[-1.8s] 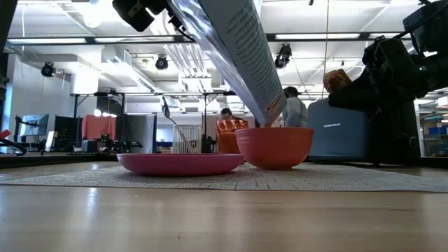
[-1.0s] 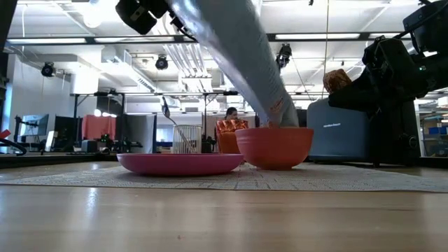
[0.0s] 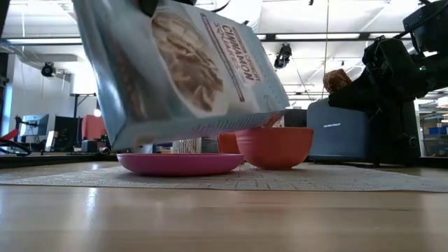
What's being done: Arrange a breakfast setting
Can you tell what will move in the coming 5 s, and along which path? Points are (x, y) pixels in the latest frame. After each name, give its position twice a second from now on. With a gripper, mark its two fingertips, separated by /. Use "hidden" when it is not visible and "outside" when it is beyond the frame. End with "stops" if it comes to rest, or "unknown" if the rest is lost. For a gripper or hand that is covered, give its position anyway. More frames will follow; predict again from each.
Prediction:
cinnamon squares cereal bag: (181, 74) (172, 72) (162, 63) (134, 45) (117, 76) (115, 82) (95, 80) (74, 77) (76, 78) (60, 78) (54, 77)
pink plate: (180, 164) (186, 164) (190, 164) (190, 164) (190, 164) (194, 164) (196, 164) (199, 164) (200, 164) (186, 163) (177, 163)
red bowl: (274, 148) (275, 148) (276, 148) (276, 148) (276, 148) (277, 148) (278, 148) (280, 148) (281, 148) (269, 148) (262, 148)
grey woven placemat: (234, 176) (235, 176) (236, 176) (236, 176) (236, 176) (237, 176) (238, 176) (239, 176) (241, 176) (229, 176) (222, 176)
robot's left gripper: (138, 37)/(148, 17) (136, 44)/(144, 30) (118, 16)/outside (93, 5)/outside (82, 45)/(95, 43) (95, 58)/(107, 56) (45, 66)/(61, 65) (13, 84)/(32, 83) (7, 93)/(25, 92) outside/(3, 98) outside

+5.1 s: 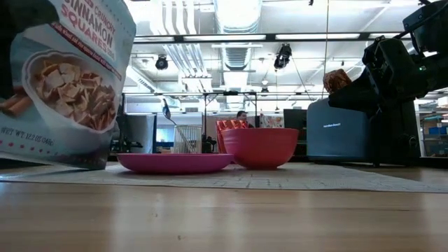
cinnamon squares cereal bag: (53, 77) (67, 78) (71, 78) (70, 80) (68, 82) (68, 83) (69, 83) (70, 83) (75, 83) (82, 82) (89, 82)
pink plate: (175, 163) (183, 163) (187, 163) (188, 163) (190, 163) stops
red bowl: (260, 148) (267, 148) (272, 148) (272, 148) stops
grey woven placemat: (221, 176) (227, 176) (231, 176) (232, 176) stops
robot's left gripper: outside/(3, 95) (29, 82)/(42, 82) (35, 82)/(48, 82) (15, 102)/(31, 101) outside/(31, 115) (16, 75)/(61, 65) (25, 67)/(69, 55) (31, 71)/(74, 61) (42, 78)/(83, 70) (44, 89)/(76, 89) (65, 87)/(67, 86)

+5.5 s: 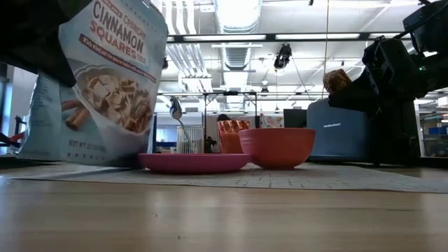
cinnamon squares cereal bag: (97, 81) (98, 86) (99, 90) (89, 94) (84, 95) (84, 96) stops
robot's left gripper: (72, 83)/(72, 83) (80, 83)/(80, 83) (83, 94)/(83, 94) (79, 105)/(79, 105) (74, 111)/(75, 111) (70, 118)/(72, 118) (72, 119)/(75, 119) (67, 121)/(83, 124) (51, 130)/(69, 136) (98, 148)/(113, 150) (96, 178)/(110, 185)

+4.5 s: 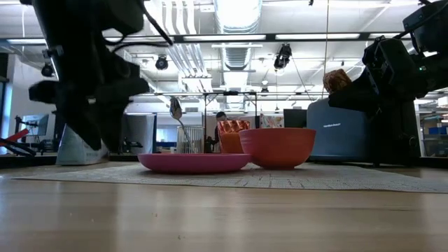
pink plate: (195, 163) (199, 163) (188, 164) (177, 164) (166, 165) stops
red bowl: (277, 148) (280, 148) (273, 147) (266, 147) (260, 147) stops
grey woven placemat: (237, 176) (240, 176) (233, 177) (226, 178) (218, 180) stops
robot's left gripper: (98, 148)/(113, 150) (96, 178)/(110, 185) (51, 176)/(56, 188) (42, 165)/(46, 182) (100, 98)/(108, 105) (131, 74)/(139, 77) (107, 87)/(113, 90) (146, 90)/(152, 88) (177, 53)/(180, 46) (175, 65)/(178, 60) (164, 75)/(166, 69)
robot's right gripper: (329, 100)/(329, 104) (329, 100)/(329, 104) (329, 100)/(329, 104) (329, 101)/(329, 104) (329, 100)/(329, 104) (329, 100)/(329, 104) (329, 101)/(329, 104) (328, 99)/(328, 102) (327, 96)/(327, 101) (322, 82)/(324, 85) (329, 73)/(336, 75)

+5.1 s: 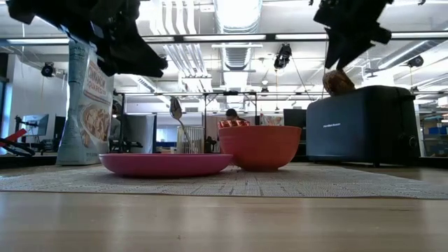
slice of brown toast: (339, 87) (339, 88) (338, 89) (338, 90) (340, 89) (342, 84) (334, 69) (299, 40) (265, 15) (251, 6) (243, 2)
robot's left gripper: (163, 75)/(165, 68) (158, 75)/(159, 66) (157, 76)/(158, 67) (157, 77)/(157, 68) (157, 77)/(157, 68) (157, 77)/(157, 67) (162, 67)/(161, 57) (176, 41)/(178, 29) (196, 9)/outside outside outside
robot's right gripper: (328, 69)/(336, 70) (332, 75)/(341, 71) (334, 83)/(342, 77) (337, 84)/(343, 79) (341, 84)/(343, 82) (343, 82)/(343, 82) (342, 67)/(342, 67) (302, 35)/(302, 35) (278, 14)/(278, 14) outside outside

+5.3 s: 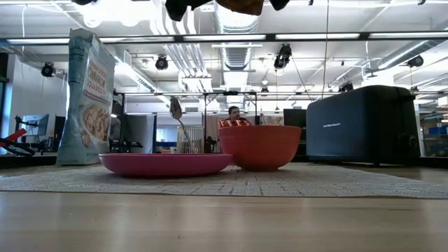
slice of brown toast: (238, 0) (238, 0) (236, 0) (190, 76) (163, 126) (156, 138) (157, 149) hidden hidden hidden hidden
robot's left gripper: outside outside outside (188, 72)/(188, 71) (156, 121)/(156, 119) (158, 136)/(158, 135) (156, 118)/(157, 117) (153, 115)/(154, 117) (192, 84)/(193, 84) (209, 70)/(210, 70) (215, 68)/(216, 68)
robot's right gripper: outside outside outside (323, 24)/(323, 38) (352, 66)/(355, 74) (361, 74)/(365, 81) (362, 74)/(366, 81) (374, 45)/(381, 56) outside outside outside

